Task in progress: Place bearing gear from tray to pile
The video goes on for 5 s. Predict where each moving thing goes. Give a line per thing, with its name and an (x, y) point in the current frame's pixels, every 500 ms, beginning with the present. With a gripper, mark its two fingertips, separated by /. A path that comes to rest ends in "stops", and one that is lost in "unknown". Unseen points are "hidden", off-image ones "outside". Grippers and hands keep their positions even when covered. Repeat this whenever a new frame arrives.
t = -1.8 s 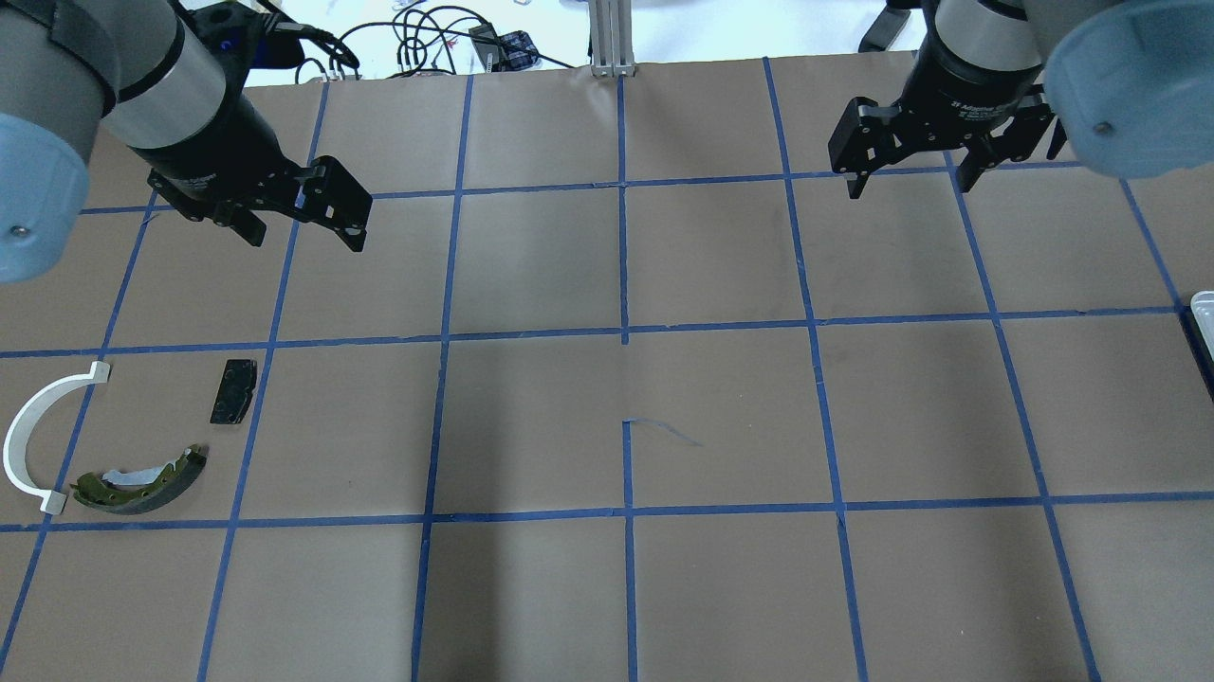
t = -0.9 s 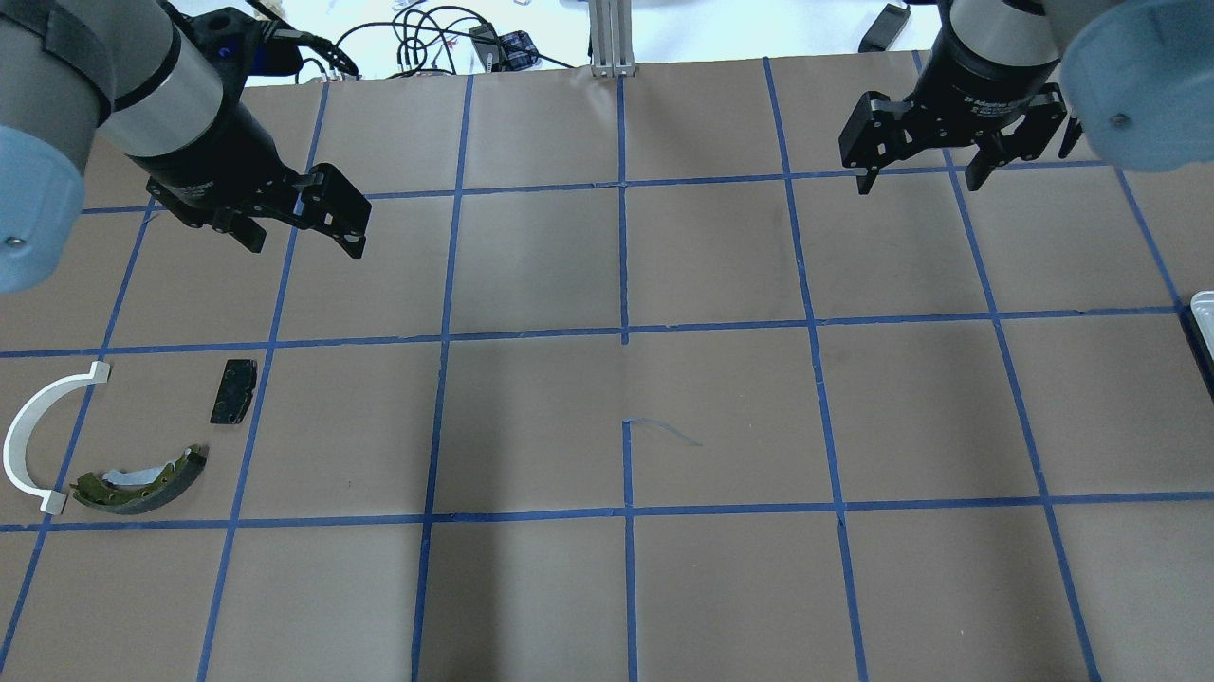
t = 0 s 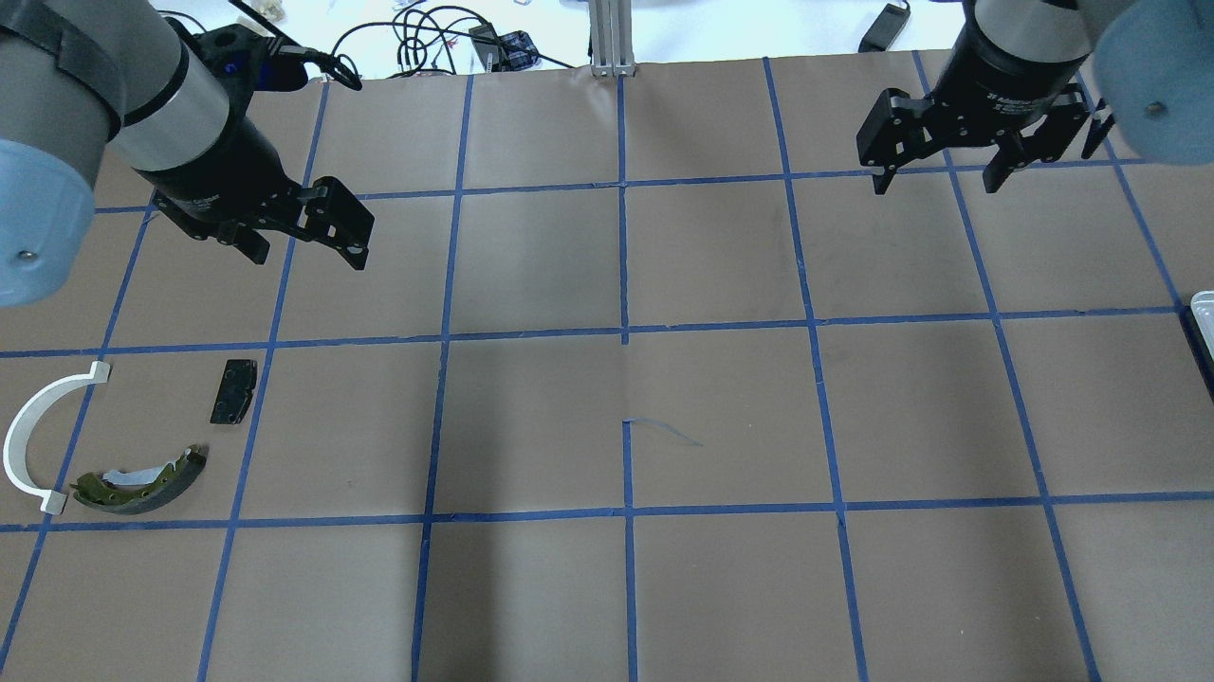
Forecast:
robot's right gripper: (892, 184)/(994, 182) (1046, 165)/(1147, 163) outside outside outside outside outside outside outside outside (970, 224)/(988, 221)

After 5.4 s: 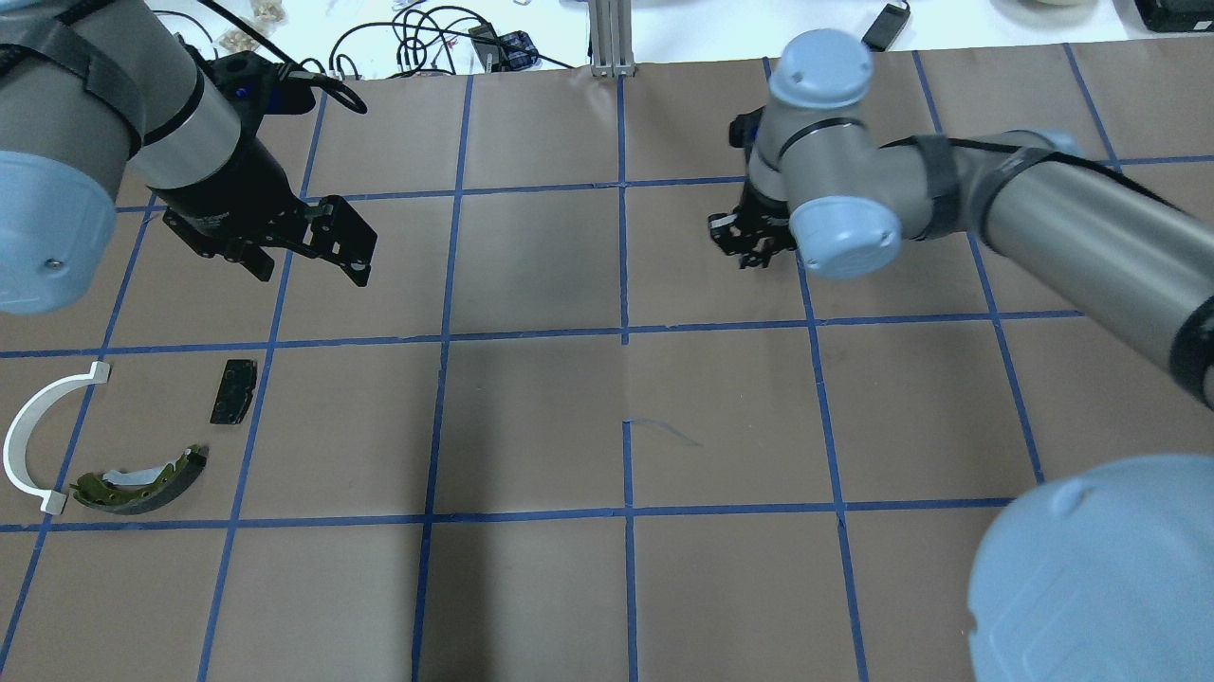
small black bearing gear: (753, 260) (615, 357) (603, 390) (603, 390) (603, 390) (603, 390) (603, 390) (603, 390) (600, 387) (558, 345) (454, 291)
robot's left gripper: (275, 273)/(363, 278) (256, 277)/(344, 281) (258, 282)/(346, 284) (330, 300)/(413, 299) (456, 329)/(533, 334) (529, 350)/(599, 359) (563, 371)/(625, 381) (574, 383)/(626, 393) (589, 389)/(608, 393) (559, 350)/(576, 353) (384, 272)/(402, 275)
robot's right gripper: (742, 270)/(760, 268) (611, 369)/(628, 369) (605, 372)/(652, 374) (752, 289)/(824, 281) (979, 300)/(1037, 267) (1198, 346)/outside outside outside outside outside outside

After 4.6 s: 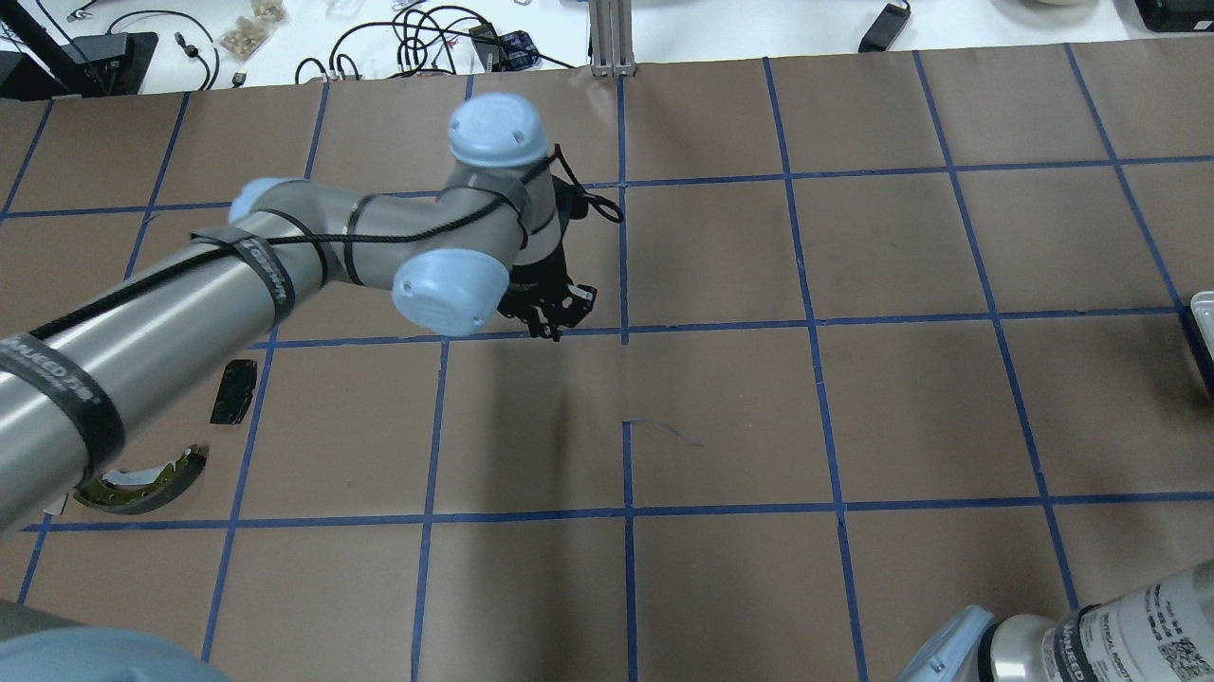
small black bearing gear: (544, 332) (431, 281) (206, 291) (180, 336) (164, 375) (171, 392) (176, 404) stops
small black bearing gear: hidden hidden hidden hidden hidden hidden hidden (641, 341) (584, 366) stops
robot's left gripper: (536, 332)/(553, 334) (342, 266)/(360, 269) (196, 292)/(215, 294) (175, 338)/(192, 340) (158, 375)/(174, 378) (164, 401)/(182, 404) (131, 375)/(192, 384) (123, 319)/(189, 328) (166, 255)/(238, 261) (265, 238)/(341, 243) (408, 260)/(484, 259)
robot's right gripper: outside outside outside outside outside (1078, 287)/(1087, 274) (823, 293)/(837, 284) (648, 346)/(665, 341) (581, 375)/(600, 371) (608, 324)/(674, 314) (739, 239)/(824, 229)

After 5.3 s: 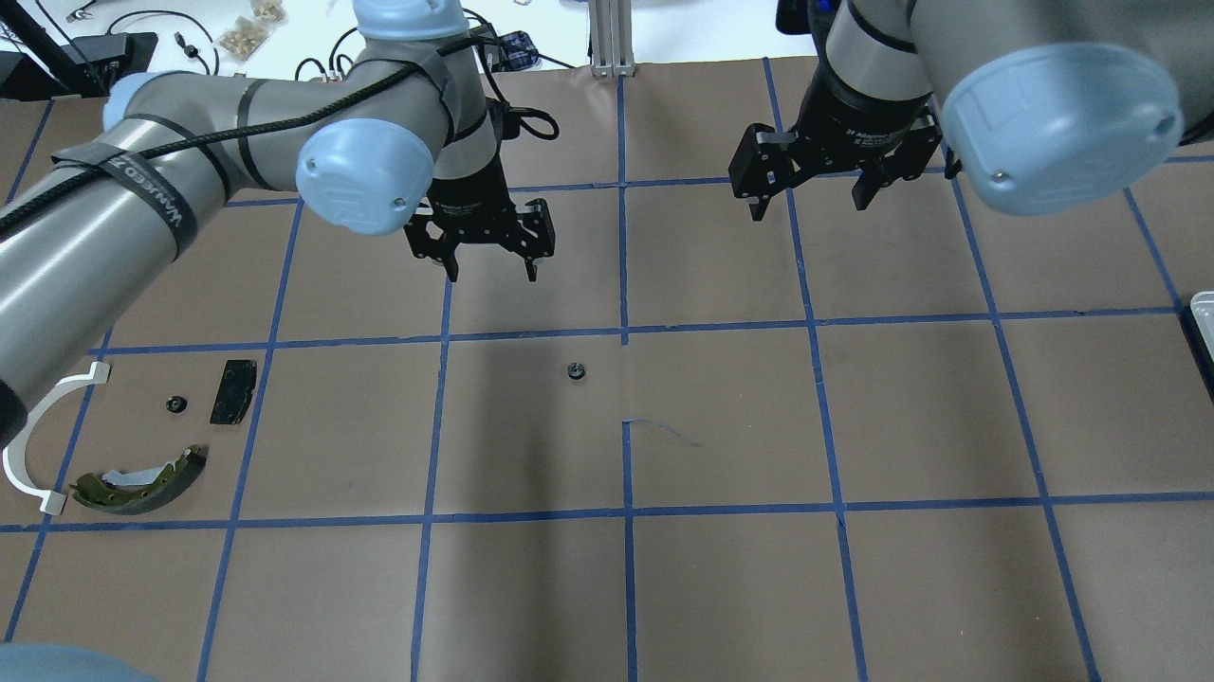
small black bearing gear: (577, 369) (577, 369) (577, 369) (577, 369) (577, 369) (577, 369) (528, 325) (392, 289) (203, 294) (121, 328) (138, 376)
robot's left gripper: (458, 276)/(531, 275) (511, 321)/(576, 323) (533, 356)/(584, 357) (550, 372)/(594, 372) (556, 373)/(594, 374) (563, 375)/(589, 375) (547, 342)/(564, 342) (383, 262)/(401, 262) (161, 283)/(180, 284) (109, 337)/(127, 337) (133, 378)/(150, 378)
robot's right gripper: (761, 216)/(857, 205) (778, 213)/(876, 197) (798, 220)/(896, 208) (808, 223)/(909, 211) (825, 222)/(930, 217) (862, 219)/(969, 212) (866, 192)/(971, 185) (856, 127)/(957, 117) (849, 122)/(949, 112) (849, 148)/(948, 138) (855, 172)/(956, 162)

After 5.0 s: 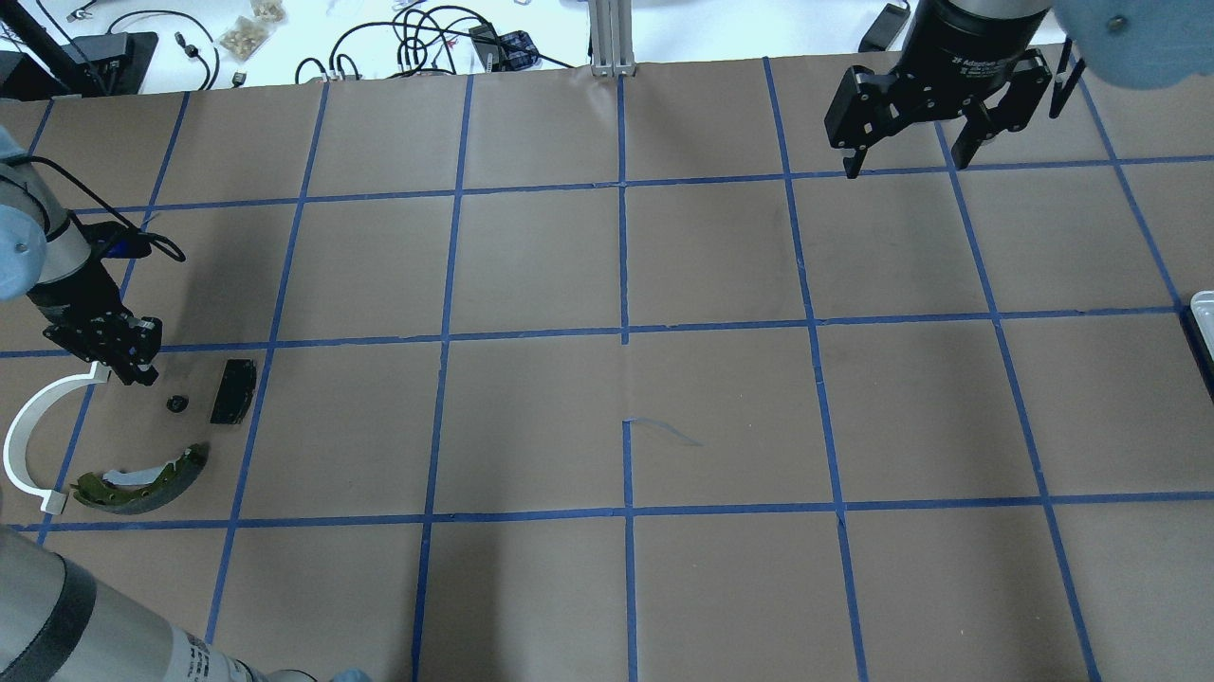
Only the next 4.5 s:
small black bearing gear: (139, 377) (139, 391) (152, 402) stops
robot's left gripper: (133, 378)/(150, 379) (138, 399)/(154, 399) (144, 405)/(160, 405) (132, 405)/(167, 405) (90, 362)/(155, 362) (85, 252)/(163, 254) (210, 188)/(296, 191) (307, 200)/(398, 206) (289, 221)/(382, 230) (268, 236)/(360, 245)
robot's right gripper: (855, 172)/(956, 162) (856, 173)/(956, 163) (857, 175)/(958, 165) (859, 174)/(960, 164) (862, 170)/(964, 160) (866, 165)/(970, 154) (867, 162)/(974, 152) (865, 167)/(971, 158) (862, 155)/(968, 145) (861, 148)/(965, 137)

